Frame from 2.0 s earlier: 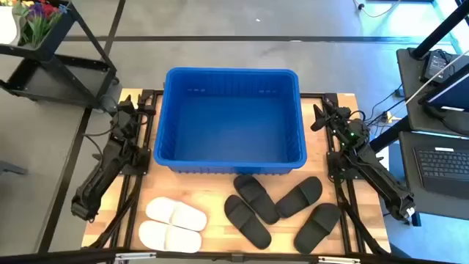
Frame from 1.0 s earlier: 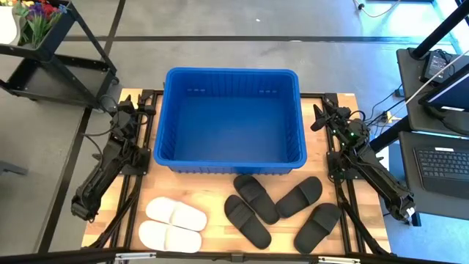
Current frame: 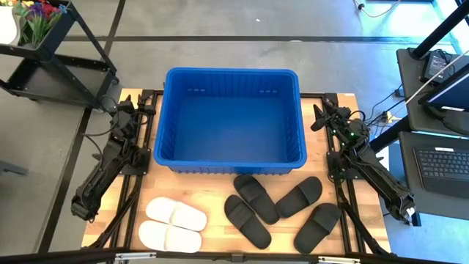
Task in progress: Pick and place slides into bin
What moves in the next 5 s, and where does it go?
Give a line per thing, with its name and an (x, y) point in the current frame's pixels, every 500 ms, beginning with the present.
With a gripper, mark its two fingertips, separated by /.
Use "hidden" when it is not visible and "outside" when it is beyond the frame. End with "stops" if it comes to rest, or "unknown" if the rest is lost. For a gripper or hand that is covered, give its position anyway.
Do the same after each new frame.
right gripper: (314, 105)/(323, 100) (314, 105)/(323, 100) (314, 105)/(323, 100) (314, 105)/(323, 100) (314, 105)/(323, 100) (314, 105)/(323, 100) (314, 105)/(323, 100) (314, 105)/(323, 100) (314, 105)/(323, 100) (314, 105)/(323, 100) (318, 96)/(327, 89)

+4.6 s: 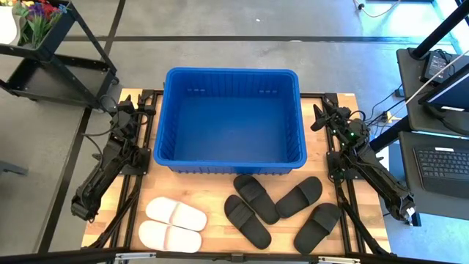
black slide sandal: (299, 197) (299, 197) (299, 197) (299, 197) (299, 197) (299, 197) (299, 197) (299, 197) (298, 199) (296, 208) (269, 209)
right gripper: (314, 105)/(323, 100) (320, 94)/(328, 86) (325, 84)/(333, 72) (309, 97)/(313, 83) (296, 125)/(291, 111) (291, 178)/(285, 166) (298, 199)/(291, 188) (300, 202)/(294, 193) (299, 202)/(295, 197) (297, 208)/(293, 204) (270, 207)/(267, 202)

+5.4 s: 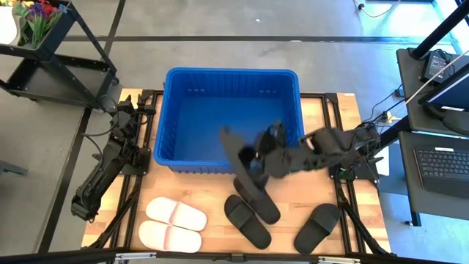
black slide sandal: (243, 163) (254, 114) (263, 110) (272, 114) (275, 116) stops
right gripper: (248, 160)/(246, 155) (253, 114)/(253, 109) (262, 110)/(262, 105) (270, 113)/(270, 108) (273, 114)/(273, 109) (272, 117)/(272, 106) (268, 116)/(268, 102) (261, 113)/(262, 98) (268, 135)/(267, 120) (288, 186)/(283, 172) (311, 226)/(301, 215)

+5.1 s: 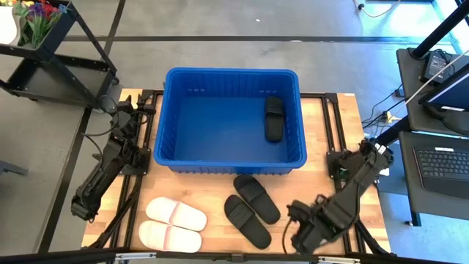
black slide sandal: (317, 228) (317, 228) (317, 228) (315, 229) (313, 230) (309, 231) (303, 232) (293, 218) (283, 184) (278, 158) (266, 136)
right gripper: (314, 231)/(304, 220) (316, 235)/(306, 225) (317, 235)/(308, 224) (315, 234)/(308, 226) (313, 233)/(308, 227) (310, 232)/(307, 228) (306, 233)/(302, 229) (297, 218)/(294, 213) (288, 182)/(286, 178) (281, 155)/(278, 151) (267, 135)/(266, 130)

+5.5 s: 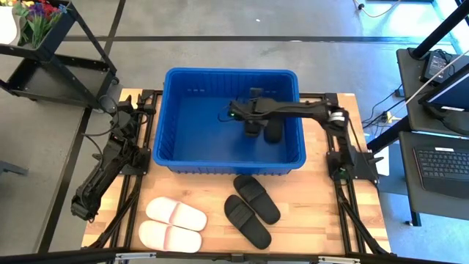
left gripper: (130, 95)/(139, 95) (130, 95)/(139, 95) (130, 95)/(139, 95) (130, 95)/(139, 95) (130, 95)/(139, 95) (130, 95)/(139, 95) (130, 95)/(139, 95) (132, 95)/(141, 95) (148, 92)/(155, 96) (125, 80)/(133, 87) (128, 72)/(135, 83)
right gripper: (253, 114)/(253, 110) (250, 116)/(250, 112) (252, 115)/(252, 110) (254, 117)/(253, 109) (254, 118)/(253, 105) (254, 114)/(253, 100) (254, 110)/(253, 96) (261, 112)/(259, 98) (269, 133)/(265, 117) (292, 124)/(292, 110) (315, 112)/(322, 100)

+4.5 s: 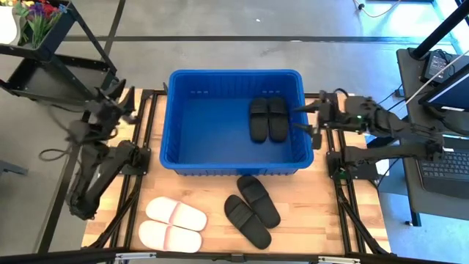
left gripper: (125, 80)/(133, 87) (128, 72)/(135, 83) (157, 62)/(162, 74) (201, 70)/(202, 85) (215, 120)/(216, 135) (210, 165)/(214, 177) (197, 190)/(201, 203) (186, 202)/(189, 214) (177, 204)/(177, 217) (174, 206)/(173, 215) (172, 208)/(171, 213)
right gripper: (292, 124)/(292, 110) (315, 112)/(322, 100) (319, 113)/(327, 103) stops

